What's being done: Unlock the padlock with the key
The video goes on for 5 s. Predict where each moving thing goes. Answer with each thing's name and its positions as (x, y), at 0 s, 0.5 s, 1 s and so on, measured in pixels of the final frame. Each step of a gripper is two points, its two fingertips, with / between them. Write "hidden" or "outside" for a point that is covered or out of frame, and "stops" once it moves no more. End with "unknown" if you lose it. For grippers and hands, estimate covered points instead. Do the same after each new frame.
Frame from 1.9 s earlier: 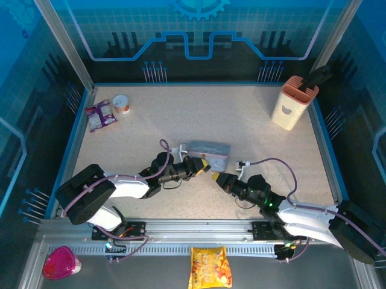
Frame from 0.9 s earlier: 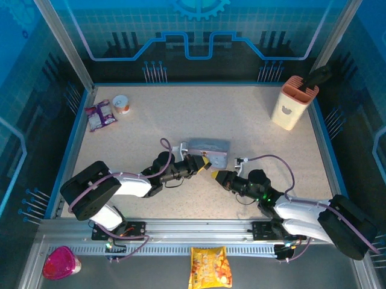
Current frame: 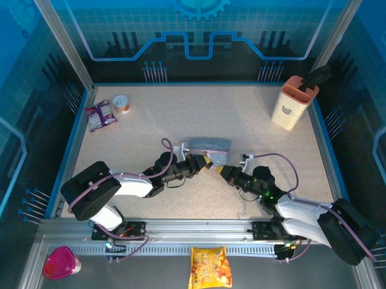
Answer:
light blue tin box: (209, 152) (208, 151) (208, 151) (209, 152) (210, 155) (213, 157) (212, 158) (210, 160) stops
small padlock: (206, 156) (206, 156) (207, 156) (207, 157) (209, 157) (211, 157) (210, 161) (209, 164) (207, 168) (207, 170) (208, 172)
small key on a ring: (211, 167) (211, 167) (211, 167) (211, 168) (211, 169) (212, 170) (211, 173) (210, 176) (209, 179) (209, 181) (210, 184)
robot's left gripper: (210, 162)/(210, 161) (209, 161)/(210, 160) (209, 161)/(210, 160) (209, 161)/(209, 161) (210, 161)/(211, 160) (213, 162)/(214, 161) (211, 165)/(211, 165) (208, 171)/(209, 170) (208, 173)/(209, 172) (209, 174)/(210, 174) (209, 177)/(210, 177)
robot's right gripper: (218, 169)/(218, 169) (216, 167)/(216, 167) (216, 168)/(216, 168) (214, 170)/(214, 170) (209, 175)/(209, 175) (212, 177)/(212, 177) (210, 179)/(210, 179) (208, 184)/(208, 184) (209, 186)/(209, 186) (210, 187)/(210, 187) (210, 189)/(210, 189)

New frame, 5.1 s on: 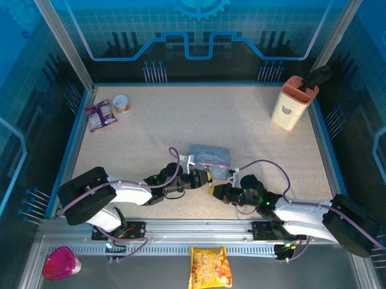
small padlock: (208, 173) (210, 174) (208, 168) (209, 168) (208, 171) (207, 174) (205, 176) (203, 170) (204, 168) stops
small key on a ring: (210, 184) (211, 185) (210, 179) (213, 179) (211, 182) (209, 185) (206, 187) (207, 182) (207, 179) stops
robot's left gripper: (210, 178)/(211, 177) (211, 179)/(212, 179) (209, 172)/(210, 172) (210, 172)/(211, 171) (211, 173)/(212, 172) (205, 178)/(206, 177) (203, 176)/(204, 175) (203, 172)/(204, 171) (204, 170)/(205, 169) stops
robot's right gripper: (210, 190)/(211, 190) (212, 191)/(212, 191) (211, 184)/(212, 185) (213, 180)/(215, 181) (213, 179)/(215, 180) (213, 171)/(216, 173) (212, 177)/(215, 178) (210, 183)/(213, 185) (208, 181)/(209, 183) (207, 180)/(207, 180) (209, 178)/(209, 178)

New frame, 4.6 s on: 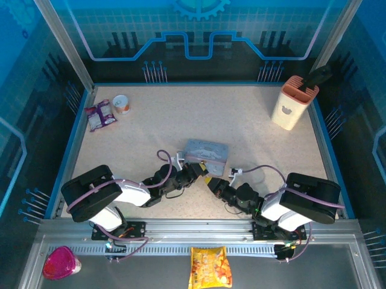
light blue tin box: (206, 157) (207, 157) (208, 157) (212, 157) (217, 157) (218, 159) (217, 159) stops
small padlock: (203, 166) (206, 166) (208, 165) (212, 164) (216, 163) (217, 166) (214, 168) (210, 168) stops
small key on a ring: (206, 177) (209, 177) (211, 176) (214, 175) (217, 175) (219, 177) (217, 178) stops
robot's left gripper: (204, 169)/(205, 168) (207, 169)/(207, 168) (210, 168)/(210, 168) (212, 168)/(213, 167) (218, 167)/(219, 166) (219, 170)/(219, 170) (213, 174)/(214, 174) (210, 170)/(211, 169) stops
robot's right gripper: (207, 179)/(207, 179) (209, 178)/(209, 178) (211, 179)/(211, 179) (212, 179)/(213, 179) (217, 177)/(217, 178) (217, 178)/(220, 180) (222, 169)/(224, 171) (218, 176)/(220, 177) (217, 178)/(219, 179) (215, 177)/(216, 178) (215, 177)/(216, 177)

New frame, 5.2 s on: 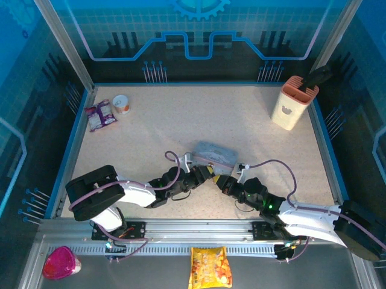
light blue tin box: (215, 159) (211, 161) (208, 162) (206, 163) (205, 163) (204, 162) (205, 161) (208, 160) (212, 160) (218, 159) (222, 159)
small padlock: (210, 169) (205, 172) (200, 173) (197, 173) (197, 172) (196, 172) (198, 174) (200, 176) (203, 178) (210, 177) (215, 176)
small key on a ring: (215, 178) (208, 182) (202, 183) (198, 183) (198, 183) (198, 183) (200, 183) (203, 185) (208, 185) (215, 184) (221, 184)
robot's left gripper: (211, 171)/(212, 171) (207, 176)/(208, 175) (195, 173)/(197, 172) (195, 173)/(196, 173) (195, 174)/(196, 173) (195, 174)/(196, 173) (196, 175)/(197, 174) (191, 178)/(197, 175) (180, 160)/(190, 158) (190, 156)/(202, 157) (193, 157)/(203, 157)
robot's right gripper: (216, 177)/(216, 177) (213, 171)/(216, 172) (204, 192)/(208, 187) (197, 191)/(200, 186) (198, 185)/(202, 181) (199, 183)/(200, 182) (200, 184)/(200, 184) (203, 187)/(203, 187) (209, 187)/(210, 186) (215, 187)/(215, 187) (225, 185)/(226, 185)

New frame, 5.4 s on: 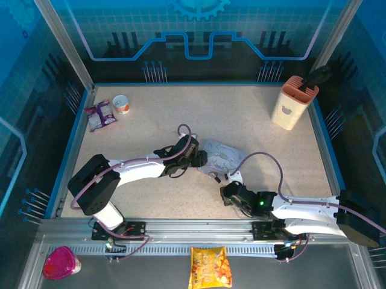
light blue tin box: (222, 160) (221, 158) (220, 157) (220, 156) (220, 156) (221, 154) (221, 151) (221, 148) stops
small padlock: (216, 178) (217, 176) (218, 175) (219, 174) (219, 174) (225, 170) (230, 164) (232, 159) (231, 156) stops
small key on a ring: (222, 185) (222, 183) (223, 182) (222, 181) (222, 181) (226, 177) (230, 171) (232, 166) (232, 164) stops
robot's left gripper: (194, 157)/(203, 157) (194, 158)/(203, 157) (194, 157)/(203, 157) (194, 157)/(203, 157) (195, 157)/(203, 156) (197, 159)/(205, 158) (203, 162)/(212, 162) stops
robot's right gripper: (223, 188)/(226, 187) (218, 186)/(227, 183) (221, 181)/(229, 178) (219, 183)/(224, 180) (220, 182)/(222, 181) (225, 178)/(227, 178) (229, 170)/(230, 170) (228, 164)/(230, 164) (233, 162)/(234, 162) (232, 160)/(234, 160) (233, 159)/(234, 159)

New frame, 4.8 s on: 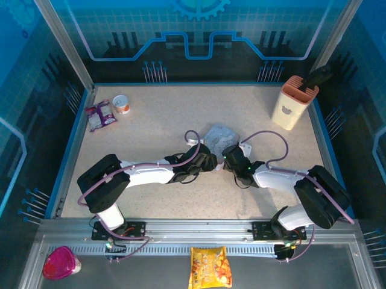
light blue tin box: (220, 148) (220, 147) (220, 146) (220, 146) (220, 146) (218, 146) (214, 146) stops
small padlock: (232, 155) (232, 153) (234, 152) (237, 153) (237, 153) (238, 153) (242, 159) (237, 172) (237, 174) stops
small key on a ring: (232, 163) (233, 161) (235, 159) (237, 161) (237, 161) (238, 160) (242, 167) (237, 180) (237, 182) (237, 184) (236, 185)
robot's left gripper: (206, 162)/(214, 161) (207, 162)/(214, 162) (207, 163)/(215, 162) (208, 163)/(216, 162) (208, 163)/(216, 162) (208, 163)/(215, 162) (190, 158)/(199, 158) (157, 154)/(170, 155) (139, 155)/(154, 153) (128, 152)/(149, 148) (111, 147)/(133, 141)
robot's right gripper: (232, 159)/(234, 160) (235, 159)/(237, 159) (234, 159)/(236, 159) (235, 160)/(236, 160) (233, 159)/(235, 160) (235, 157)/(237, 157) (240, 166)/(242, 166) (236, 179)/(238, 180) (235, 180)/(241, 181) (238, 166)/(255, 167) (249, 152)/(272, 149)

